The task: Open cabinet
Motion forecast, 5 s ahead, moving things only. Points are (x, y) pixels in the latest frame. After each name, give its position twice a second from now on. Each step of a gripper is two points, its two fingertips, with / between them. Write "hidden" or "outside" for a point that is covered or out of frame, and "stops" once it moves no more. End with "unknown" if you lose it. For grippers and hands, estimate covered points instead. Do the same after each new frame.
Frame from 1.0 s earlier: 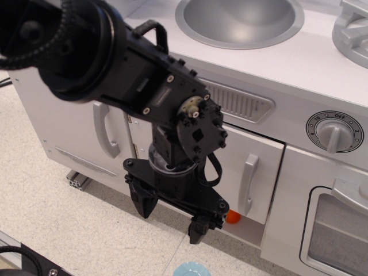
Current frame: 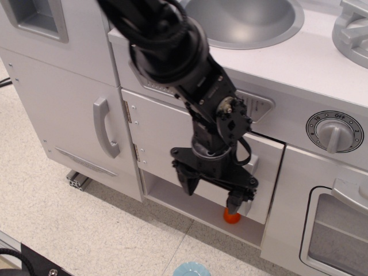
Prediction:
white cabinet door with gray handle: (200, 158) (200, 158) (200, 158) (199, 159) (194, 167) (191, 170) (191, 170) (191, 171) (191, 171) (175, 182) (133, 196)
black robot gripper: (190, 194)/(231, 213) (215, 190)/(253, 207) (231, 193)/(260, 208) (231, 197)/(244, 203) (205, 219)/(218, 226) (174, 230)/(192, 242) (183, 191)/(217, 211) (206, 174)/(242, 193) (229, 158)/(268, 175) (204, 168)/(242, 187) (155, 177)/(190, 199)

